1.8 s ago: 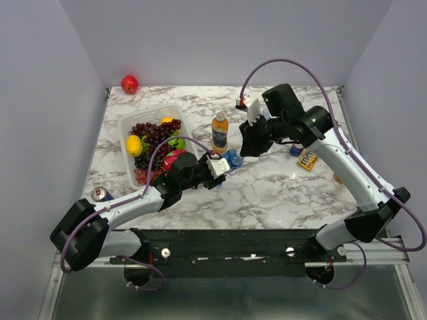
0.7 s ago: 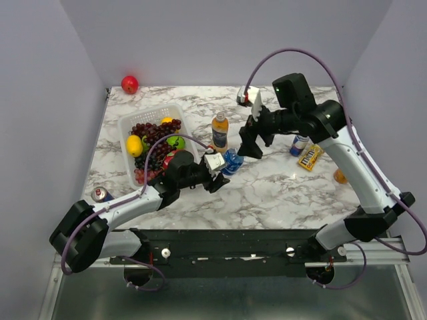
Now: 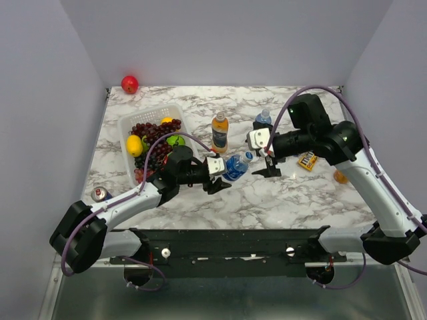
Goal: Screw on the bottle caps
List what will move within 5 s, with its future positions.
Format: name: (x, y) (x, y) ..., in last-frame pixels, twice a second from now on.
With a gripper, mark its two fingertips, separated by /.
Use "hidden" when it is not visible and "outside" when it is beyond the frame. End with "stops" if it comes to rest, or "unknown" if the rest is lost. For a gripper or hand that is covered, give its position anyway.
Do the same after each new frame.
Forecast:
blue-label water bottle: (234, 169) (233, 168) (233, 166) (231, 161) (232, 161) stops
blue and white bottle cap: (248, 156) (246, 155) hidden (243, 144) (245, 144) (247, 144) (244, 139) (246, 142) stops
robot's left gripper: (229, 170)/(232, 185) (229, 169)/(233, 184) (229, 168)/(233, 183) (226, 161)/(232, 176) (227, 165)/(230, 180) (228, 164)/(232, 179) (227, 162)/(232, 176) (226, 167)/(229, 181) (229, 164)/(232, 178) stops
robot's right gripper: (252, 172)/(246, 143) (252, 178)/(244, 149) (253, 175)/(246, 147) (257, 179)/(253, 153) (246, 163)/(245, 135) (244, 171)/(240, 143) (250, 171)/(250, 144) (248, 156)/(251, 129) (242, 165)/(241, 138) (248, 168)/(250, 141) (252, 160)/(257, 134)

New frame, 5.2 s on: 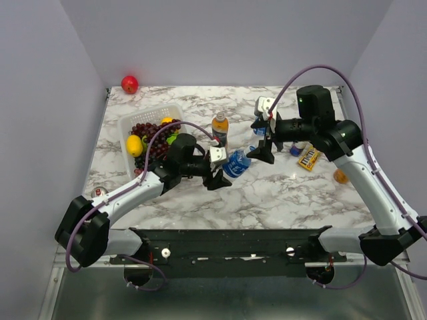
blue-label water bottle: (236, 165) (237, 159) (238, 157) (234, 163) (234, 171) (235, 175) (234, 174) (229, 170) (232, 168) (233, 163) (232, 157)
blue and white bottle cap: (252, 149) (252, 143) (252, 139) (250, 150) (253, 162) (255, 168) (253, 169) (249, 163) (253, 159) (252, 152) (248, 145)
robot's left gripper: (230, 169)/(232, 183) (232, 165)/(234, 180) (233, 163)/(236, 177) (228, 163)/(231, 176) (224, 172)/(223, 187) (225, 174)/(224, 189) (224, 174)/(223, 189) (214, 169)/(216, 184) (219, 168)/(221, 183) (221, 164)/(224, 179) (220, 162)/(225, 176)
robot's right gripper: (246, 154)/(251, 127) (246, 162)/(247, 135) (249, 166)/(250, 138) (259, 168)/(263, 144) (261, 173)/(257, 150) (258, 178)/(252, 161) (253, 174)/(250, 166) (245, 159)/(245, 156) (254, 162)/(253, 142) (249, 156)/(249, 147) (245, 144)/(248, 139)

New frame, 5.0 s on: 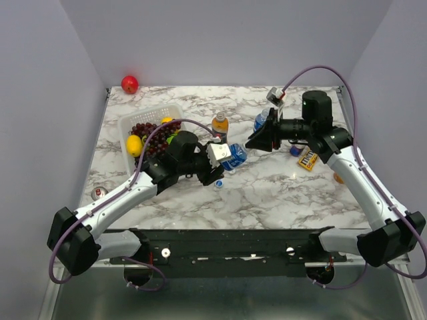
blue-label water bottle: (232, 157) (229, 147) (233, 143) (233, 145) (236, 143) (253, 144) (280, 150) (313, 156) (330, 159) stops
blue and white bottle cap: (248, 145) (244, 131) (248, 126) (249, 127) (249, 124) (263, 125) (289, 132) hidden hidden hidden hidden
robot's left gripper: (220, 162)/(225, 176) (214, 152)/(222, 165) (223, 151)/(228, 165) (224, 152)/(229, 166) (226, 151)/(233, 164) (232, 147)/(241, 159) (223, 147)/(235, 168) (224, 156)/(235, 176) stops
robot's right gripper: (245, 143)/(248, 139) (256, 120)/(263, 116) (253, 135)/(253, 123) (247, 134)/(246, 124) (245, 126)/(246, 122) (245, 119)/(250, 116) (283, 127)/(289, 122) (316, 140)/(324, 136) (334, 142)/(341, 140) (332, 143)/(339, 140) (331, 144)/(343, 140)

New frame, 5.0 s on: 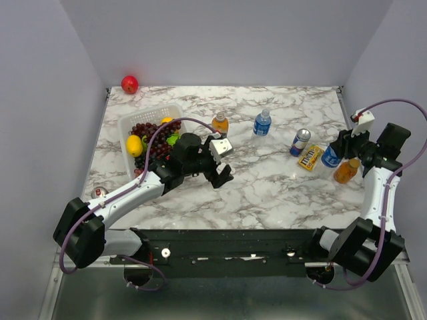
blue-label water bottle: (262, 126) (262, 126) (262, 126) (262, 126) (262, 130) (262, 137) (263, 144) (262, 147) (262, 145) (260, 143) (224, 127)
robot's left gripper: (224, 158)/(234, 177) (224, 157)/(234, 177) (216, 142)/(226, 163) (203, 142)/(214, 163) (202, 141)/(213, 162) (217, 136)/(229, 157) (245, 142)/(254, 163) (261, 145)/(266, 165) (261, 147)/(264, 166) (261, 152)/(262, 164) (221, 129)/(226, 141)
robot's right gripper: (331, 144)/(343, 140) (330, 139)/(349, 134) (281, 118)/(294, 103) (256, 113)/(267, 100) (259, 114)/(263, 109) (265, 114)/(269, 108) (261, 125)/(264, 119) (259, 130)/(261, 124) (259, 126)/(261, 120) (259, 126)/(261, 119) (259, 122)/(263, 100)

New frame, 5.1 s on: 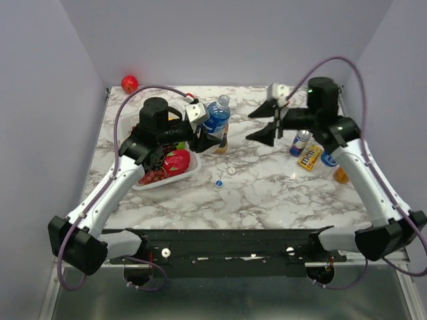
blue-label water bottle: (215, 123) (194, 122) (175, 124) (171, 125) (179, 129) (201, 143) (226, 167) (231, 170) (230, 170) (226, 169) (224, 162)
blue and white bottle cap: (219, 183) hidden hidden hidden hidden (240, 163) (250, 160) (249, 161) (246, 162) (242, 161) (238, 152)
robot's left gripper: (217, 127)/(222, 140) (185, 128)/(194, 137) (176, 133)/(185, 140) (177, 134)/(186, 141) (178, 136)/(187, 143) (212, 159)/(215, 171) (229, 175)/(228, 189) (229, 173)/(228, 186) (228, 172)/(228, 186) (224, 171)/(226, 184) (218, 164)/(223, 176)
robot's right gripper: (245, 138)/(247, 118) (221, 187)/(217, 174) (222, 189)/(217, 177) (220, 189)/(216, 179) (222, 188)/(219, 182) (249, 159)/(249, 150) (251, 163)/(249, 153) (246, 167)/(243, 157) (245, 168)/(242, 159) (241, 166)/(239, 157) (234, 154)/(236, 146)

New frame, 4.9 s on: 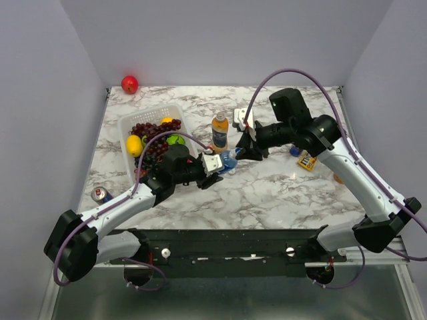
blue-label water bottle: (224, 163) (222, 157) (223, 157) (229, 163) (228, 161) (224, 156) (227, 161) (228, 159) (225, 158) (221, 151) (223, 161)
blue and white bottle cap: (238, 152) hidden (233, 143) (243, 149) (241, 145) (234, 139) (239, 145) (238, 143) hidden (230, 131) (236, 146)
robot's right gripper: (236, 157)/(236, 148) (228, 155)/(236, 141) (245, 161)/(252, 136) (240, 163)/(237, 134) (244, 171)/(238, 143) (249, 162)/(250, 136) (238, 167)/(232, 137) (238, 170)/(232, 141) (236, 165)/(232, 136) (247, 175)/(244, 147) (249, 164)/(247, 134)

